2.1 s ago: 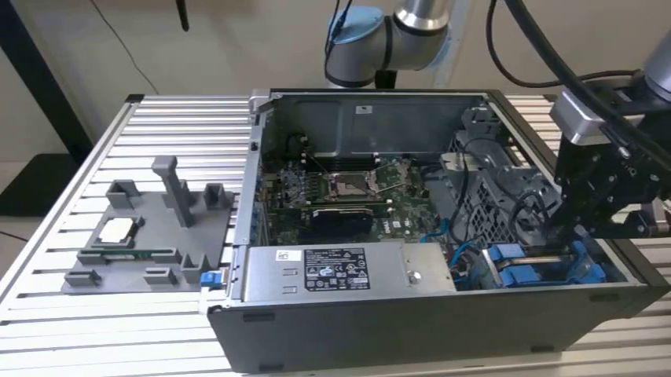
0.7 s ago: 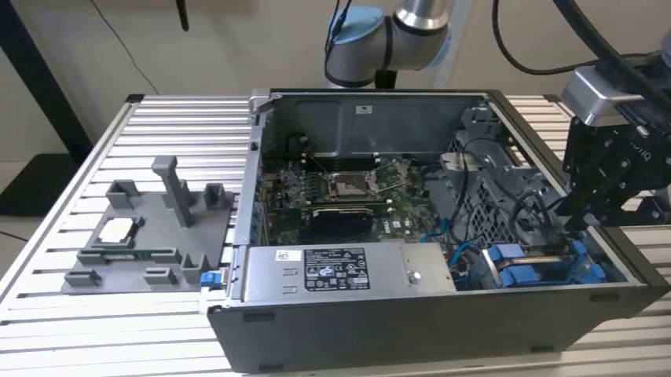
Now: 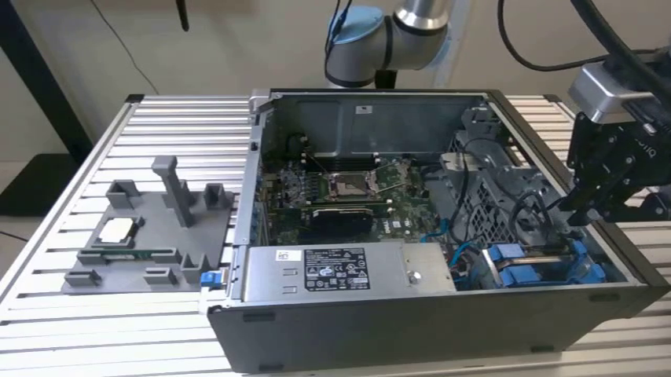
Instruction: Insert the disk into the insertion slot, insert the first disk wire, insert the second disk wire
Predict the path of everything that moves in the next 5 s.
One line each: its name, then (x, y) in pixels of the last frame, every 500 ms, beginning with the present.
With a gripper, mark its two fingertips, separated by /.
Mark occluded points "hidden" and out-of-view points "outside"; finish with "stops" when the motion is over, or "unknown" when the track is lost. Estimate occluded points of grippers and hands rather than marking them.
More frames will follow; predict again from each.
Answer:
gripper: (569, 209)/(578, 222) (572, 206)/(581, 219) (577, 204)/(585, 217) (583, 203)/(591, 216) (586, 203)/(595, 216) (586, 203)/(595, 216) (588, 207)/(592, 213) (589, 208)/(592, 212) (589, 207)/(592, 212) (588, 205)/(591, 210) (582, 204)/(585, 209)

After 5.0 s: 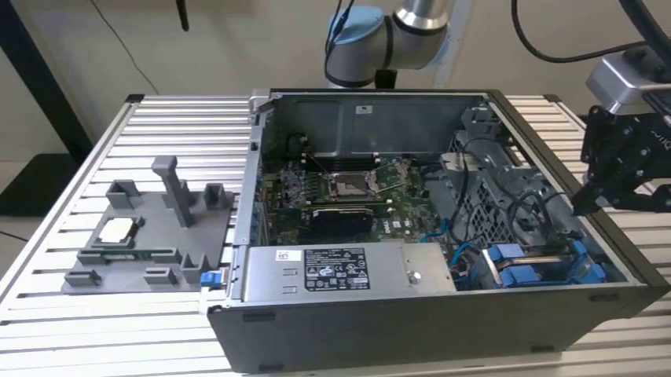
black disk cable: (540, 202) (537, 201) (534, 200) (529, 201) (525, 202) (523, 202) (523, 204) (524, 207) (524, 210) stops
gripper: (582, 204)/(585, 209) (574, 203)/(576, 208) (565, 202)/(568, 207) (555, 202)/(557, 206) (543, 202)/(545, 207) (538, 203)/(540, 207) (538, 206)/(541, 211) (541, 214)/(543, 219) (543, 220)/(545, 225) stops

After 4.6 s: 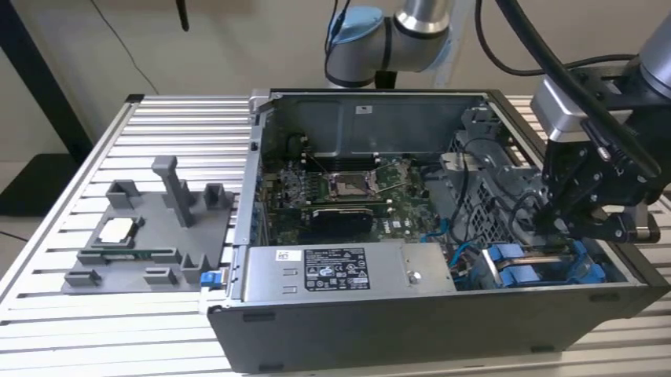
gripper: (544, 224)/(547, 229) (544, 225)/(546, 229) (543, 226)/(545, 231) (542, 228)/(545, 233) (544, 230)/(546, 235) (546, 232)/(548, 237) (547, 236)/(549, 240) stops

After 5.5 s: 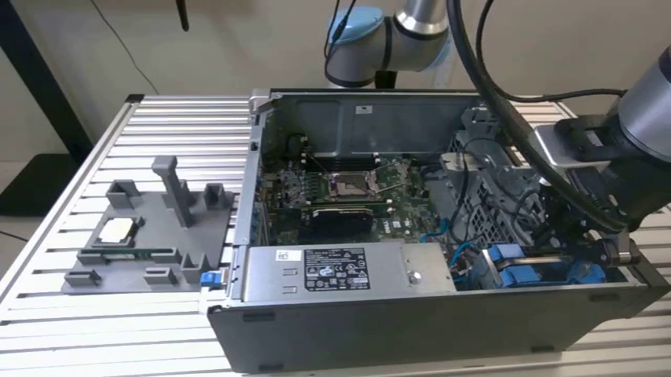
gripper: (543, 240)/(545, 244) (541, 241)/(543, 247) (542, 235)/(547, 246) (543, 233)/(549, 244) (544, 232)/(549, 243) (545, 230)/(550, 241) (548, 225)/(554, 236) (552, 226)/(557, 237) (557, 222)/(563, 233) (564, 212)/(570, 224) (569, 205)/(576, 216)

